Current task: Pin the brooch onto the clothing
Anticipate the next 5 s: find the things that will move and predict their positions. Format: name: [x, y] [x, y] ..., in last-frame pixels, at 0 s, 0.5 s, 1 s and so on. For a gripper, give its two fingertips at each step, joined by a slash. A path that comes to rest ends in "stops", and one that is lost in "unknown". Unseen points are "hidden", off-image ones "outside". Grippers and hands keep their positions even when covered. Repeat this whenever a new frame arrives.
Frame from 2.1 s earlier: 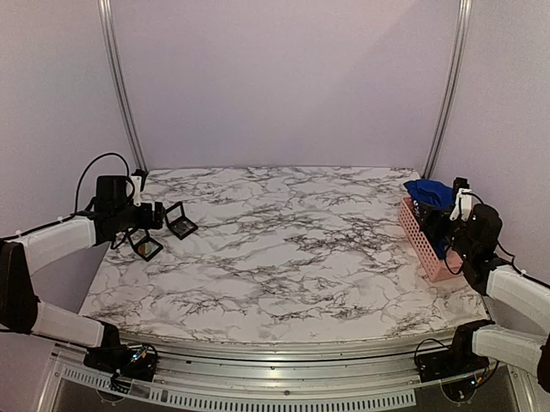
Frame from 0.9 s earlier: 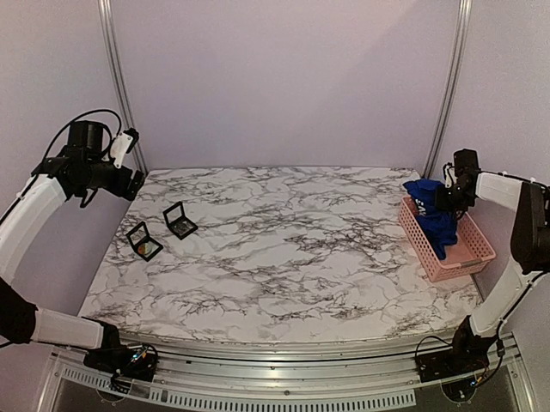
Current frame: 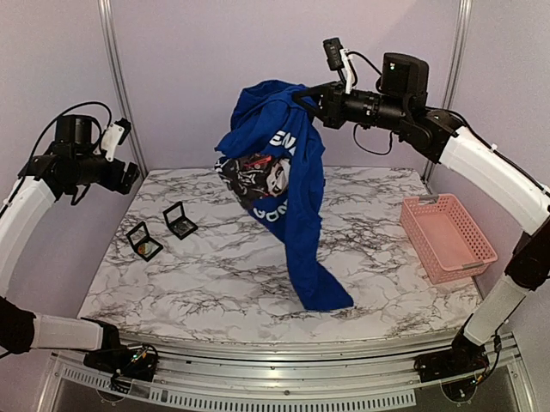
blue printed T-shirt: [282, 180] [281, 230] [282, 232] [280, 232] [276, 234] [277, 234] [314, 189] [326, 221] [330, 236] [327, 237] [327, 208]
robot's left gripper: [108, 160]/[139, 175] [136, 169]/[158, 183] [169, 185]/[185, 201] [169, 189]/[185, 206] [167, 189]/[184, 207] [163, 184]/[182, 202] [176, 168]/[192, 187] [264, 179]/[274, 206] [247, 182]/[253, 197] [259, 198]/[261, 207] [253, 180]/[254, 181]
robot's right gripper: [295, 94]/[296, 94] [325, 156]/[346, 162] [324, 215]/[347, 214] [246, 276]/[267, 262] [236, 293]/[245, 284] [212, 218]/[212, 218] [354, 111]/[354, 112] [380, 162]/[381, 162] [377, 172]/[377, 172] [373, 173]/[373, 173] [380, 140]/[380, 140]

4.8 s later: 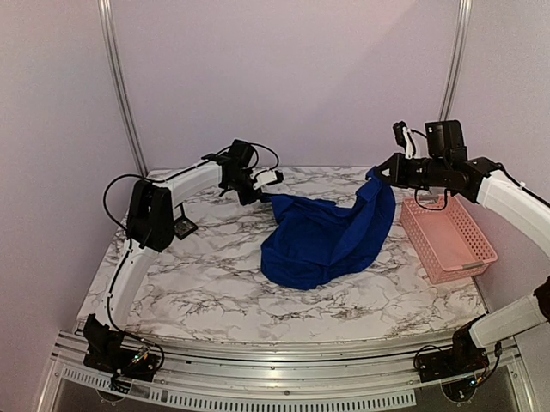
blue printed T-shirt: [327, 237] [325, 146] [317, 167] [314, 229] [308, 111] [309, 171] [297, 225] [294, 252] [294, 257] [294, 258] [297, 263]
robot's left gripper: [259, 195]/[259, 197] [212, 80]/[213, 81] [169, 137]/[169, 138] [201, 127]/[202, 128] [197, 55]/[198, 56] [212, 159]/[212, 160] [186, 238]/[186, 239] [173, 265]/[173, 266] [165, 286]/[165, 287] stops
robot's right gripper: [374, 171]/[375, 171] [410, 58]/[410, 58] [460, 59]/[460, 59] [408, 85]/[408, 86] [404, 20]/[404, 20] [369, 162]/[369, 162] [335, 295]/[335, 295] [345, 343]/[356, 345] [351, 292]/[362, 293] [353, 345]/[354, 345] [398, 356]/[400, 357]

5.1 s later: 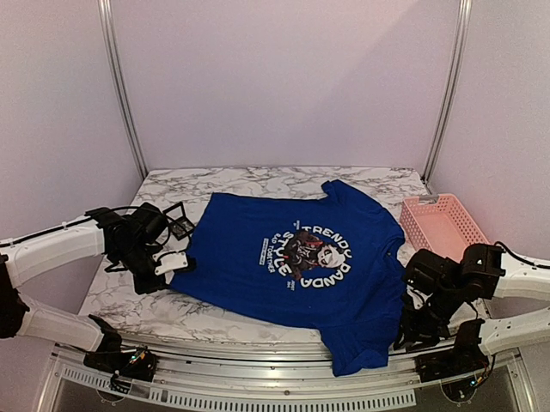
robot's left gripper: [163, 288]/[163, 289] [158, 298]/[158, 313] [210, 205]/[211, 206] [217, 214]/[217, 215] [204, 203]/[206, 204] [191, 160]/[209, 181] [157, 229]/[169, 247] [172, 216]/[186, 224] [168, 225]/[183, 231] [172, 226]/[187, 230] [176, 226]/[187, 228]
robot's right gripper: [394, 348]/[405, 349] [377, 240]/[383, 243] [379, 217]/[379, 217] [372, 206]/[372, 206] [367, 197]/[368, 197] [346, 157]/[358, 157] [310, 201]/[332, 199] [314, 197]/[337, 196] stops

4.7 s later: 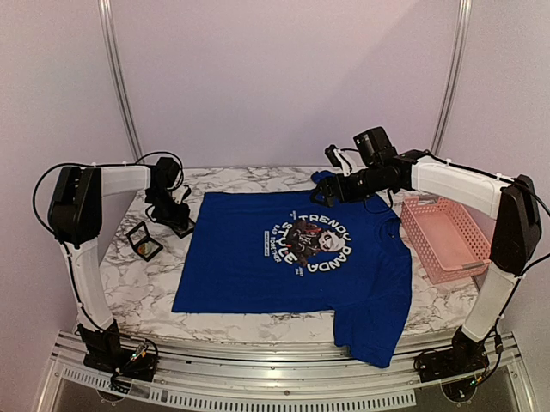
round brooch with white back: [182, 227] [182, 227] hidden hidden hidden hidden [187, 197] [209, 188] [232, 180] [240, 180] [242, 181]
robot's left gripper: [174, 226]/[187, 229] [177, 225]/[188, 228] [176, 222]/[187, 225] [178, 226]/[193, 231] [181, 226]/[192, 229] [182, 224]/[192, 227] [181, 202]/[190, 206] [195, 165]/[199, 185] [230, 168]/[229, 189] [236, 167]/[236, 188] [239, 168]/[239, 189]
robot's right gripper: [311, 199]/[335, 196] [311, 200]/[336, 196] [311, 200]/[335, 196] [309, 201]/[334, 197] [310, 202]/[334, 198] [310, 203]/[335, 198] [306, 191]/[330, 189] [278, 175]/[297, 176] [260, 180]/[265, 180] [250, 183]/[251, 183] [247, 187]/[247, 187]

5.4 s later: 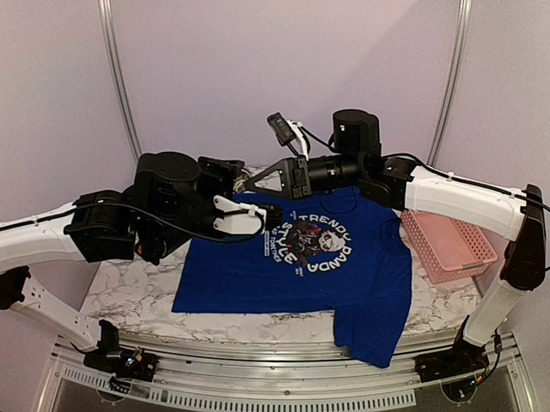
round brooch with white back: [242, 182] [279, 195] [299, 203] [291, 196] [289, 197] [283, 199] [275, 206] [275, 216] [274, 219] [274, 219] [288, 199]
robot's left gripper: [240, 163]/[239, 203] [230, 142]/[238, 200] [240, 160]/[256, 169] [271, 203]/[281, 200] [282, 204]/[287, 202] [281, 204]/[282, 204] [270, 217]/[271, 220] [270, 219]/[270, 221] [271, 219]/[272, 221] [269, 220]/[270, 222] [237, 215]/[240, 246]
robot's right gripper: [246, 188]/[246, 188] [276, 187]/[276, 187] [308, 201]/[308, 200] [300, 193]/[300, 192] [295, 194]/[296, 194] [293, 202]/[299, 179] [308, 195]/[309, 158] [297, 214]/[292, 201] [283, 214]/[282, 211] [280, 218]/[280, 218] [296, 198]/[296, 197]

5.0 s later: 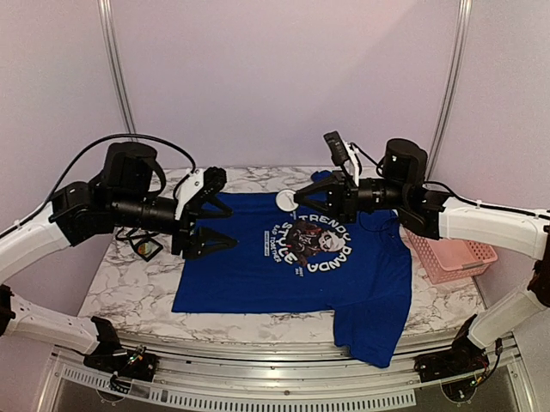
round brooch with white back: [287, 200] [297, 190] [299, 188] [301, 191] stops
robot's left gripper: [236, 215]/[239, 244] [284, 198]/[288, 214] [294, 196]/[294, 197] [286, 188]/[290, 200] [289, 192]/[291, 208] [296, 202]/[296, 203] stops
robot's right gripper: [294, 199]/[294, 199] [306, 188]/[306, 188] [308, 187]/[308, 187] [311, 189]/[311, 188] [315, 194]/[315, 193] [312, 196]/[312, 196] [305, 203]/[302, 194] [301, 204]/[299, 195] [302, 205]/[299, 198] [304, 202]/[302, 196] [302, 197]/[302, 195]

